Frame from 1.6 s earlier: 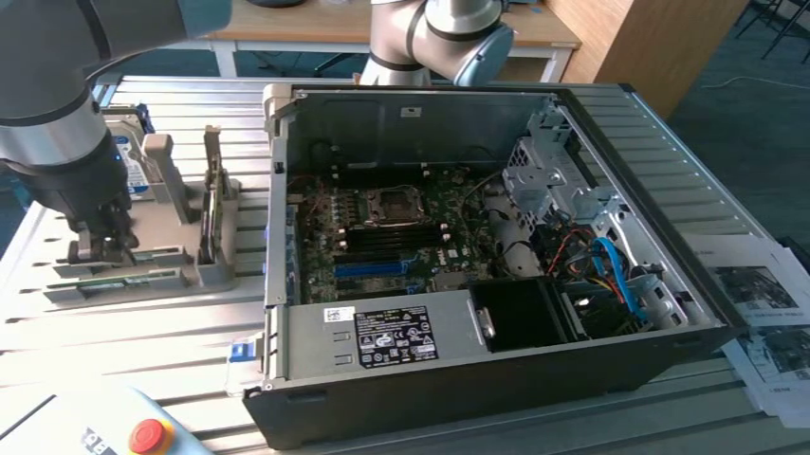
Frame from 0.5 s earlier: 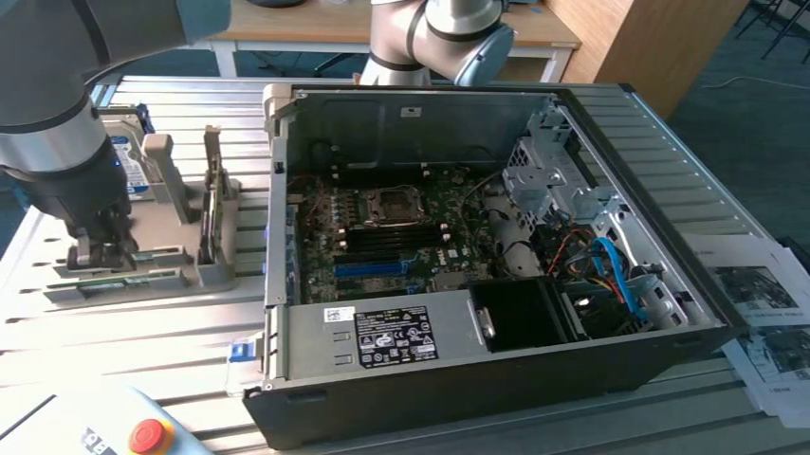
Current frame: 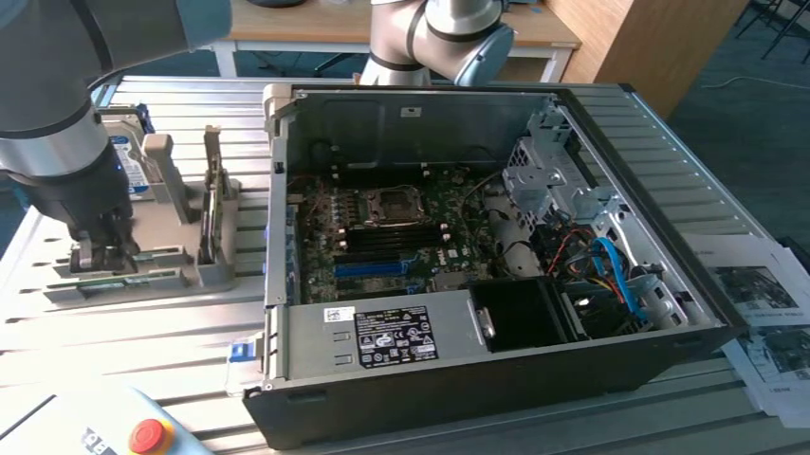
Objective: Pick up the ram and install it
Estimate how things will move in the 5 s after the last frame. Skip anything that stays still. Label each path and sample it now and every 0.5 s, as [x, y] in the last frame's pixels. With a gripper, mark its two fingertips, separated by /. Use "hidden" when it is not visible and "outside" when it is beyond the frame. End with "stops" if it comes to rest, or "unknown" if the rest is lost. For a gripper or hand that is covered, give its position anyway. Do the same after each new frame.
gripper: [129, 256]/[127, 272] [131, 260]/[129, 275] [133, 263]/[131, 278] [135, 265]/[132, 280] [136, 267]/[133, 282] stops

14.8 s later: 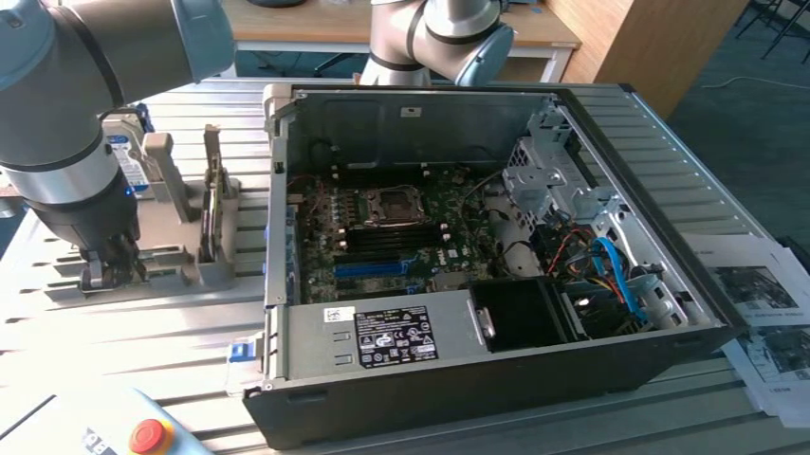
green RAM stick: [115, 282] [115, 282] [115, 282] [115, 282] [114, 280] [113, 279] [111, 276] [108, 272] [106, 269] [103, 264] [99, 259]
gripper: [135, 278]/[135, 279] [135, 278]/[135, 279] [135, 278]/[135, 279] [135, 278]/[135, 279] [135, 277]/[135, 278] [134, 275]/[134, 276] [133, 273]/[132, 275] [131, 270]/[130, 271] [128, 266]/[128, 268] [126, 262]/[125, 264] [123, 258]/[123, 260]

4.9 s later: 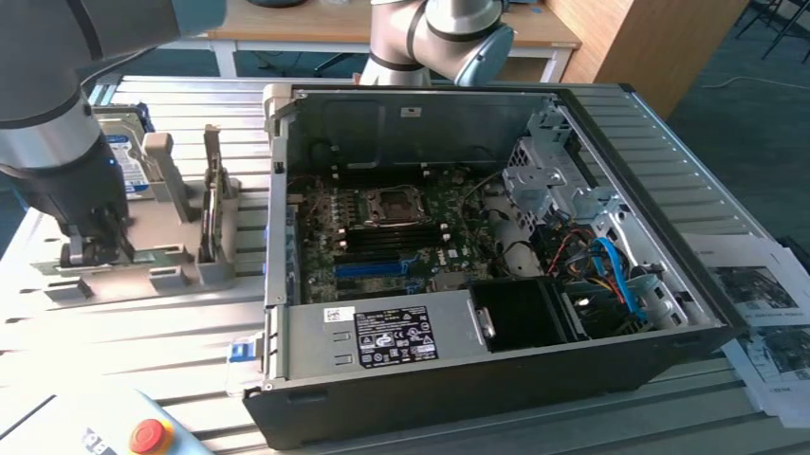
green RAM stick: [100, 260] [93, 252] [87, 245] [80, 237] [75, 230] [70, 223] [65, 216] [59, 209] [55, 202] [51, 196] [46, 189]
gripper: [124, 259]/[123, 260] [121, 255]/[121, 256] [114, 244]/[114, 246] [107, 232]/[106, 233] [102, 225]/[102, 227] [98, 218]/[97, 220] [93, 212]/[93, 213] [89, 205]/[88, 206] [84, 198]/[84, 200] [79, 192]/[79, 193] [74, 185]/[73, 186]

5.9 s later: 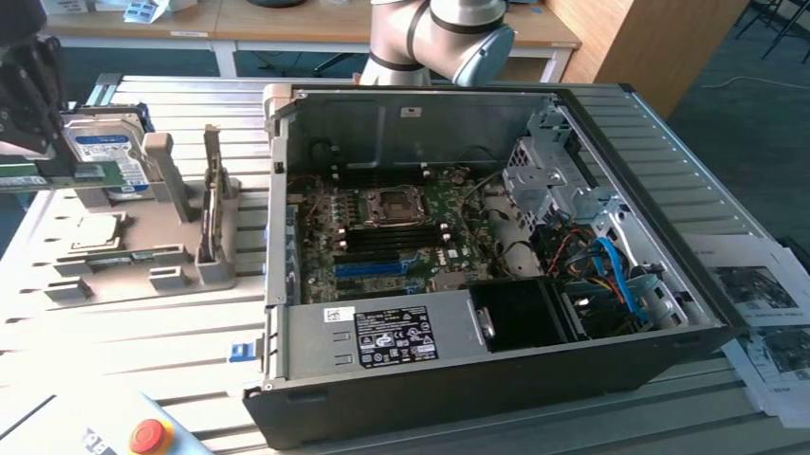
green RAM stick: [35, 177] [30, 171] [25, 164] [20, 158] [17, 154] [18, 154] [18, 154] [21, 154] [27, 153] [41, 153] [49, 153]
gripper: [64, 172]/[63, 173] [58, 164]/[57, 166] [52, 157]/[51, 159] [46, 151]/[45, 153] [43, 148]/[42, 150] [43, 148]/[42, 150] [45, 147]/[44, 148] [46, 147]/[45, 148] [53, 147]/[52, 148] [67, 146]/[66, 148] [82, 146]/[82, 148]

